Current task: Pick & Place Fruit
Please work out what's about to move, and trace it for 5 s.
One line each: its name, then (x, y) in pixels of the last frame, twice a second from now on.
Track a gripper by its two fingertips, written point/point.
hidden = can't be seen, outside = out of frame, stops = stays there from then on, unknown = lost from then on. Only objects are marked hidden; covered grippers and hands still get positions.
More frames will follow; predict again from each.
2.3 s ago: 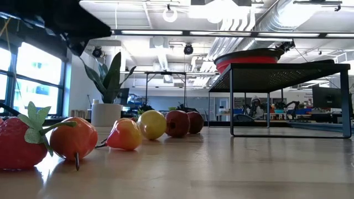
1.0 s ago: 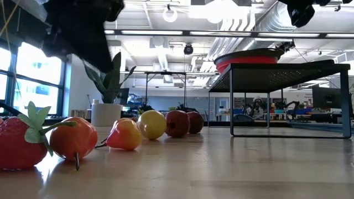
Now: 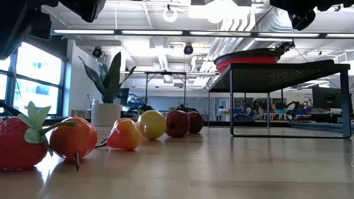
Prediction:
robot's left gripper: outside (13, 69)/outside (16, 69)/outside (20, 75)/outside (14, 86)/outside outside outside outside outside outside outside

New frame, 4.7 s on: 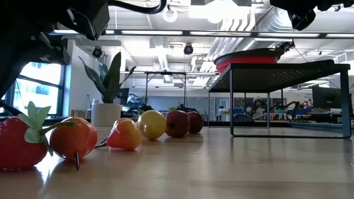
orange-red toy cherry: hidden hidden hidden hidden (15, 110) (91, 48) (173, 28) (212, 8) (218, 13) (220, 32) (222, 51)
robot's left gripper: outside outside outside outside outside (92, 34)/(92, 34) (176, 23)/(176, 23) (212, 2)/(212, 2) (216, 20)/(216, 20) (217, 46)/(217, 46) (216, 49)/(216, 49)
robot's right gripper: outside/(271, 0) outside/(271, 0) outside/(271, 0) outside/(271, 1) outside/(271, 1) outside/(271, 2) outside/(271, 1) (268, 6)/(267, 9) (264, 10)/(265, 13) (267, 7)/(267, 10) (267, 7)/(267, 11)

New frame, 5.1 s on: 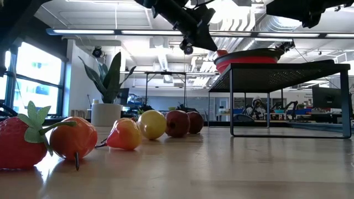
robot's left gripper: (216, 49)/(216, 49) (216, 50)/(216, 49) (216, 49)/(217, 48) (208, 33)/(208, 32) (199, 35)/(199, 35) (174, 47)/(174, 47) (142, 49)/(142, 49) (115, 36)/(115, 36) (139, 40)/(139, 40) (154, 59)/(154, 59) (163, 59)/(164, 53)
robot's right gripper: (267, 7)/(267, 11) (267, 7)/(267, 11) (267, 7)/(267, 11) (267, 6)/(267, 9) (267, 6)/(267, 9) (267, 5)/(267, 9) (267, 3)/(267, 7) (267, 0)/(266, 5) outside/(267, 2) stops

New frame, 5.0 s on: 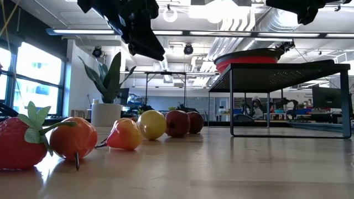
robot's left gripper: (163, 59)/(164, 53) (162, 69)/(163, 64) (156, 101)/(157, 98) (160, 117)/(160, 113) (156, 124)/(157, 122) (154, 125)/(154, 123) (157, 129)/(158, 128) stops

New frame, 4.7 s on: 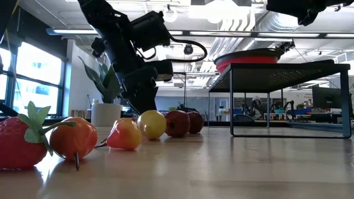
red toy strawberry: (137, 124) (137, 124) (167, 94) (191, 45) hidden hidden hidden hidden hidden hidden hidden
robot's left gripper: (157, 129)/(157, 129) (157, 129)/(157, 128) (180, 101)/(180, 101) (204, 39)/(204, 39) outside outside outside outside outside stops
robot's right gripper: (268, 2)/(267, 6) (268, 2)/(267, 6) (268, 2)/(267, 6) (268, 2)/(267, 5) (268, 2)/(267, 6) outside/(263, 2) outside/(247, 0) outside outside outside outside

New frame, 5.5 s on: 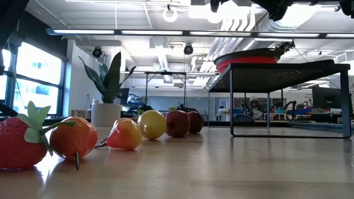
red toy strawberry: hidden hidden (248, 1) (254, 1) (255, 2) (253, 26) (252, 49) hidden hidden hidden hidden
robot's left gripper: outside outside outside outside outside outside outside outside outside (156, 1)/outside (156, 3)/outside
robot's right gripper: outside outside outside outside outside/(250, 5) (244, 21)/(249, 24) (241, 51)/(247, 53) (240, 57)/(246, 58) (240, 58)/(249, 59) (243, 34)/(250, 38) (242, 18)/(244, 23)

